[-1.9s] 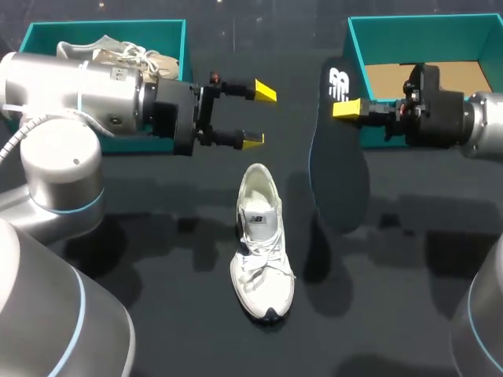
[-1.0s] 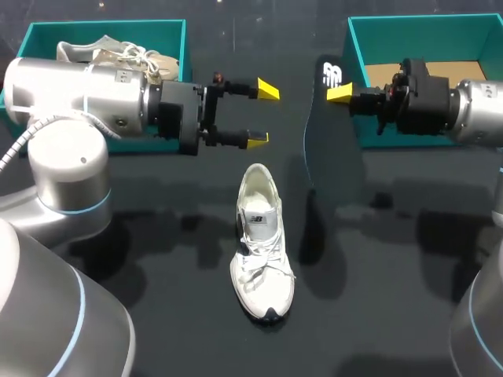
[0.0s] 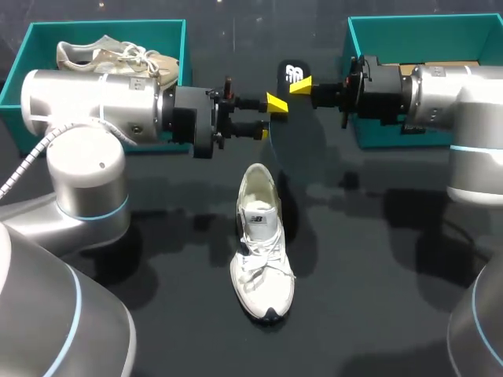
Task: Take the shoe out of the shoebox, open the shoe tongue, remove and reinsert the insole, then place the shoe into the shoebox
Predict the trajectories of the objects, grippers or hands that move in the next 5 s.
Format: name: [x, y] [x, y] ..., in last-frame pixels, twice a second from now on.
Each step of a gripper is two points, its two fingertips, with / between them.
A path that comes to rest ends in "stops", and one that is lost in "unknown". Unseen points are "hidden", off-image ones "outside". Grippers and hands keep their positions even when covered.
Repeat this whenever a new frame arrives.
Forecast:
black and blue insole: [297, 126] [290, 123] [287, 122] [277, 125] [251, 132] [243, 125] [246, 110] [246, 103] [241, 95] [235, 93] [235, 95]
robot's left gripper: [286, 111]/[283, 127] [289, 115]/[288, 120] [290, 116]/[290, 118] [276, 117]/[275, 120] [252, 126]/[252, 129] [241, 126]/[241, 129] [250, 111]/[250, 114] [250, 111]/[250, 114] [245, 101]/[245, 103] [239, 102]/[240, 103] [239, 99]/[239, 99]
robot's right gripper: [289, 90]/[289, 92] [281, 92]/[281, 94] [280, 93]/[280, 95] [297, 88]/[293, 114] [325, 94]/[317, 130] stops

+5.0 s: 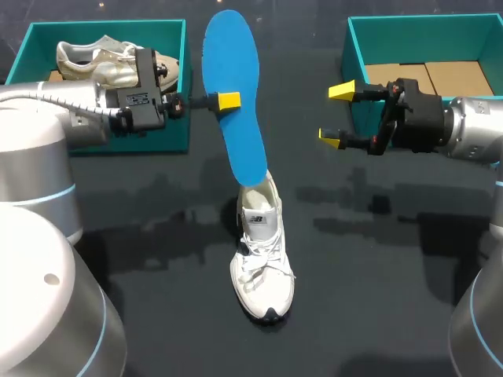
black and blue insole: [235, 95] [241, 115] [246, 123] [253, 126] [256, 127] stops
robot's left gripper: [239, 99]/[239, 99] [243, 111]/[244, 110] [248, 117]/[248, 115] [253, 118]/[254, 116] stops
robot's right gripper: [328, 95]/[319, 131] [328, 95]/[319, 131] [328, 95]/[319, 131] [325, 94]/[321, 130] [325, 70]/[333, 112] [313, 37]/[340, 80] [300, 23]/[345, 58] [281, 25]/[337, 44] [256, 31]/[314, 39] [234, 38]/[291, 43] [230, 40]/[288, 44]

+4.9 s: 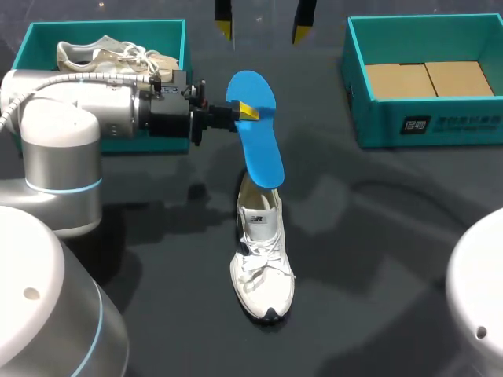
black and blue insole: [257, 127] [257, 127] [257, 127] [257, 127] [257, 127] [257, 127] [256, 125] [251, 113] [244, 96] [238, 78] [238, 80]
robot's left gripper: [258, 118]/[258, 116] [257, 118]/[258, 116] [258, 118]/[258, 116] [258, 118]/[258, 116] [258, 118]/[258, 116] [258, 118]/[258, 116] [258, 118]/[258, 116] [254, 110]/[254, 108] [246, 95]/[246, 94] [239, 80]/[239, 81] [242, 93]/[243, 95]
robot's right gripper: [230, 40]/[288, 44] [231, 32]/[289, 39] [258, 38]/[312, 54] [282, 50]/[331, 74] [297, 63]/[337, 95] [303, 76]/[329, 114] [306, 86]/[316, 126] [310, 90]/[306, 130] [308, 92]/[303, 133] stops

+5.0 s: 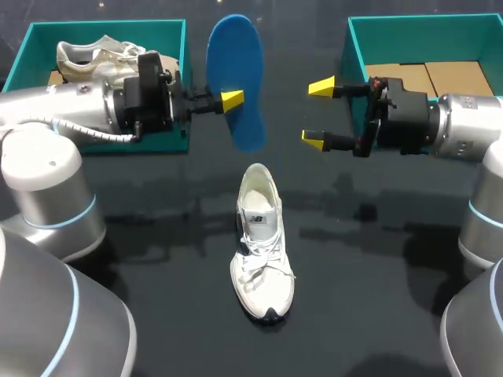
black and blue insole: [238, 80] [232, 87] [238, 97] [247, 106] [253, 112] [258, 113] [268, 110] [276, 108] [277, 108] [280, 110] [286, 111]
robot's left gripper: [242, 93]/[243, 95] [235, 98]/[236, 101] [239, 99]/[239, 102] [246, 104]/[246, 107] [250, 104]/[250, 107] [259, 106]/[259, 108] [268, 100]/[268, 102] [277, 99]/[277, 101] [278, 100]/[277, 102] [274, 96]/[273, 106] [249, 87]/[239, 128]
robot's right gripper: [308, 92]/[302, 132] [308, 92]/[302, 132] [308, 92]/[302, 132] [307, 92]/[302, 132] [307, 93]/[301, 132] [293, 99]/[292, 135] [278, 111]/[277, 129] [269, 113]/[269, 127] [270, 115]/[270, 121] [270, 117]/[270, 119] [283, 121]/[283, 123]

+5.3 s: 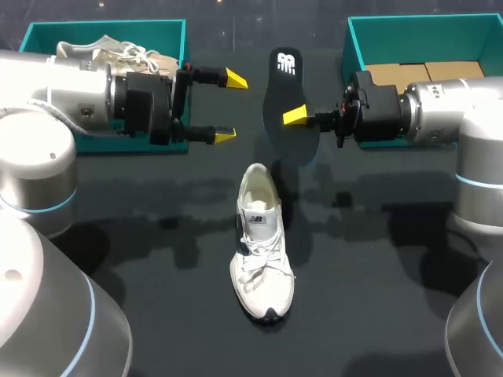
black and blue insole: [290, 111] [291, 104] [293, 103] [294, 115] [286, 121] [279, 123] [273, 126] [269, 126] [264, 125] [263, 125] [258, 125]
robot's left gripper: [244, 89]/[234, 131] [222, 88]/[205, 132] [231, 119]/[215, 163] [225, 128]/[214, 169] [223, 150]/[215, 189] [223, 163]/[214, 199] [226, 170]/[216, 205] [228, 175]/[220, 210] [231, 182]/[225, 217] stops
robot's right gripper: [283, 121]/[282, 122] [284, 118]/[284, 120] [288, 123]/[288, 124] [289, 130]/[289, 131] [278, 142]/[278, 143] [272, 145]/[272, 146] [265, 148]/[265, 148] [261, 150]/[261, 150] [255, 148]/[255, 148] [256, 148]/[256, 148] [250, 152]/[250, 152]

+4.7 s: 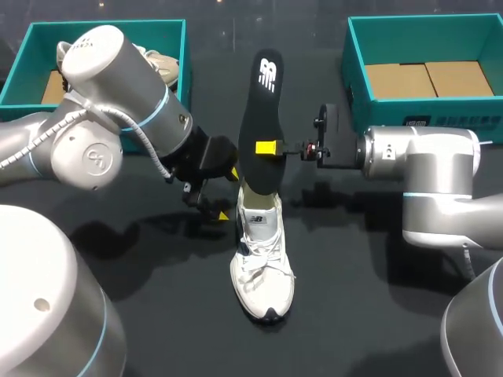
black and blue insole: [263, 125] [254, 126] [256, 128] [257, 134] [259, 146] [258, 161] [259, 171] [256, 172] stops
robot's right gripper: [256, 148]/[256, 149] [246, 151]/[246, 151] [248, 155]/[248, 155] [249, 161]/[249, 161] [251, 174]/[251, 173] [251, 188]/[251, 188] [252, 200]/[252, 200] [250, 204]/[250, 203] [247, 202]/[246, 199] [246, 198]/[246, 195] [245, 193]/[245, 189]

